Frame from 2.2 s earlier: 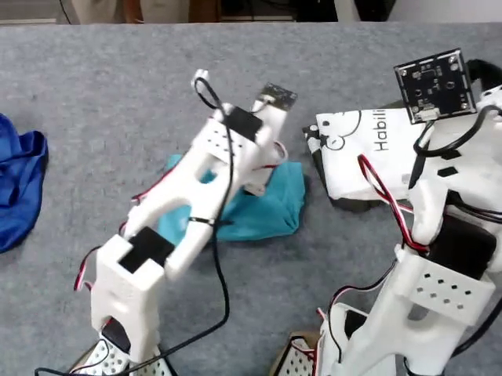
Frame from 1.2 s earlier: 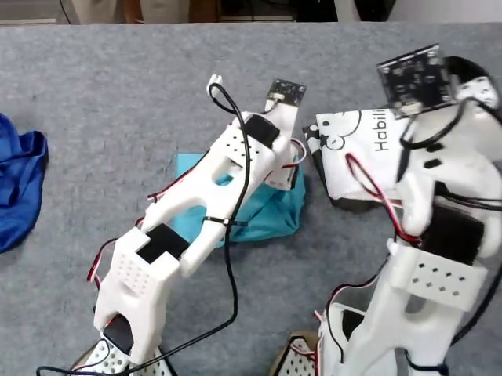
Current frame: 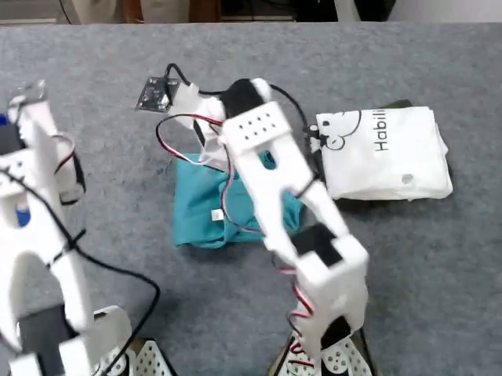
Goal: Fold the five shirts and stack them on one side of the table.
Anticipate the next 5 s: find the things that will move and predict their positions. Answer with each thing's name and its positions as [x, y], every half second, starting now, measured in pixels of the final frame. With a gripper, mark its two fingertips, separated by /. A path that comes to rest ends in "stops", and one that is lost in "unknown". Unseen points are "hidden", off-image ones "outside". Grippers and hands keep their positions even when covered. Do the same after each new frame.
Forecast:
left gripper: [75, 204]/[53, 208] [85, 237]/[63, 243] [85, 239]/[63, 244] [86, 241]/[64, 246] [88, 247]/[66, 251] [94, 233]/[71, 238] [138, 199]/[115, 202] [182, 164]/[158, 165] [187, 164]/[173, 165] [190, 167]/[181, 166] [186, 164]/[171, 162]
right gripper: [219, 170]/[227, 154] [209, 178]/[219, 161] [213, 194]/[219, 183] [245, 212]/[250, 206] [284, 217]/[291, 211] [293, 199]/[306, 190] [302, 211]/[313, 202] [310, 222]/[320, 215] [294, 172]/[309, 164] [296, 159]/[308, 152] [292, 147]/[307, 140]

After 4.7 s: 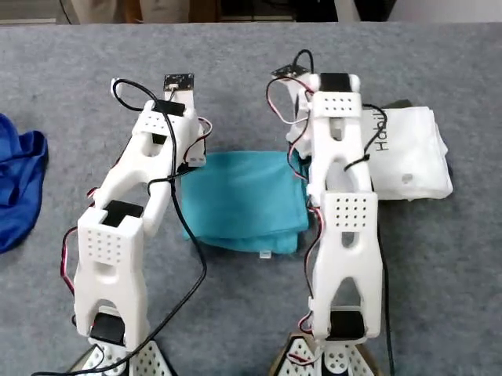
left gripper: [191, 168]/[183, 168] [183, 161]/[163, 159] [35, 184]/[14, 193] [17, 260]/[5, 272] [42, 260]/[25, 272] [113, 237]/[89, 244] [133, 224]/[110, 231] [134, 216]/[112, 224] [130, 213]/[109, 222] [126, 212]/[107, 222] [114, 217]/[96, 228]
right gripper: [301, 163]/[310, 158] [285, 136]/[305, 128] [169, 190]/[181, 174] [120, 223]/[128, 204] [153, 198]/[163, 181] [169, 183]/[182, 168] [172, 178]/[186, 164] [177, 172]/[189, 162] [183, 167]/[191, 160] [181, 161]/[192, 153] [185, 154]/[202, 142]

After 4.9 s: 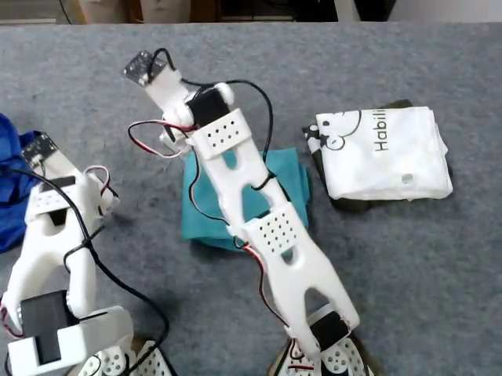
teal shirt: [245, 200] [245, 200] [245, 200] [245, 200] [245, 199] [244, 198] [242, 196] [296, 160] [374, 129] [398, 151] [398, 151]
left gripper: [115, 217]/[97, 229] [111, 215]/[92, 226] [107, 214]/[87, 224] [107, 218]/[87, 226] [107, 221]/[87, 229] [107, 221]/[87, 229] [104, 222]/[83, 230] [98, 220]/[78, 228] [93, 217]/[72, 225] [91, 215]/[71, 223] [87, 206]/[67, 214]
right gripper: [177, 152]/[193, 140] [220, 162]/[239, 151] [257, 177]/[279, 168] [267, 207]/[290, 205] [270, 224]/[293, 222] [269, 218]/[288, 221] [272, 213]/[282, 215] [328, 170]/[336, 172] [401, 138]/[409, 141] [427, 154]/[437, 160] [411, 140]/[430, 150]

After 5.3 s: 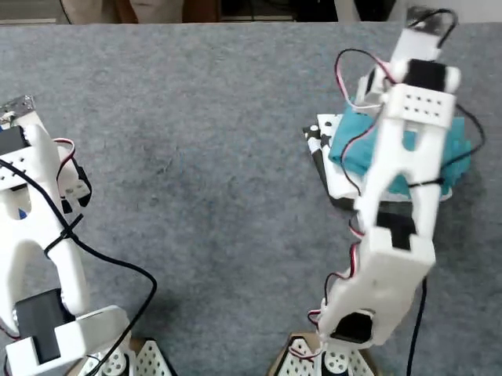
red shirt: hidden hidden hidden hidden hidden [2, 98] [144, 174] [196, 227] [205, 238] [211, 242] [241, 257]
blue shirt: [16, 182] [16, 182] [16, 182] [16, 182] [16, 179] [18, 178] [22, 189] [24, 194] stops
left gripper: [85, 205]/[66, 214] [42, 195]/[20, 206] outside outside outside outside [177, 184]/[167, 184] [188, 239]/[164, 232] [140, 253]/[117, 256] [77, 254]/[60, 271] [66, 254]/[51, 273]
right gripper: [363, 117]/[385, 124] [343, 154]/[366, 159] [363, 92]/[385, 98] [344, 88]/[366, 93] [345, 85]/[367, 90] [358, 87]/[381, 92] [358, 108]/[381, 110] [297, 144]/[320, 142] [263, 179]/[280, 175] [239, 212]/[248, 208] [277, 242]/[284, 237]

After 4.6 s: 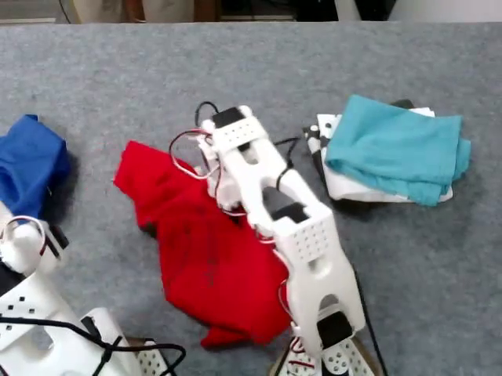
red shirt: [213, 243] [248, 261] [246, 274] [244, 276] [244, 275] [245, 274] [245, 274] [238, 272] [200, 247] [161, 265] [162, 262]
left gripper: [64, 255]/[49, 274] [67, 253]/[51, 273] [67, 252]/[51, 271] [92, 244]/[67, 263] [124, 234]/[86, 253] [180, 227]/[138, 234] [253, 230]/[219, 222] [253, 240]/[240, 233] [180, 204]/[173, 201] [100, 250]/[93, 250] [109, 237]/[102, 236]
right gripper: [234, 219]/[242, 215] [287, 247]/[295, 243] [243, 298]/[252, 283] [242, 271]/[255, 256] [257, 222]/[275, 210] [295, 191]/[317, 184] [355, 188]/[377, 188] [386, 190]/[408, 192] [365, 191]/[387, 190] [206, 210]/[225, 197] [236, 168]/[256, 159]

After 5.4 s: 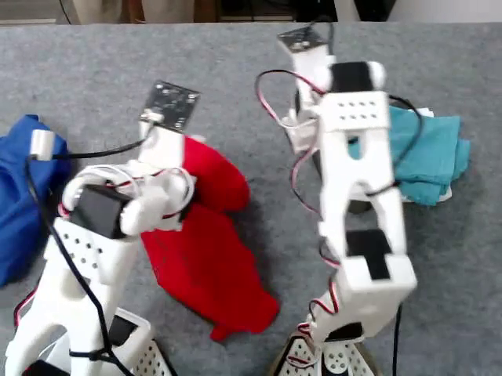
red shirt: [205, 240] [213, 242] [207, 244] [202, 245] [203, 246] [199, 246] [194, 246] [193, 247] [192, 247] [191, 248] [187, 249]
left gripper: [177, 219]/[169, 216] [193, 195]/[186, 193] [164, 210]/[157, 209] [150, 219]/[143, 218] [157, 223]/[150, 222] [150, 223]/[142, 222] [142, 222]/[135, 222] [143, 223]/[136, 223] [142, 225]/[135, 225] [142, 226]/[135, 226] [137, 227]/[130, 227]
right gripper: [301, 159]/[323, 154] [307, 172]/[329, 167] [274, 185]/[297, 181] [255, 196]/[279, 193] [253, 207]/[277, 204] [229, 216]/[253, 214] [209, 219]/[234, 217] [206, 215]/[227, 213] [202, 209]/[219, 207] [198, 204]/[210, 201] [195, 203]/[204, 201]

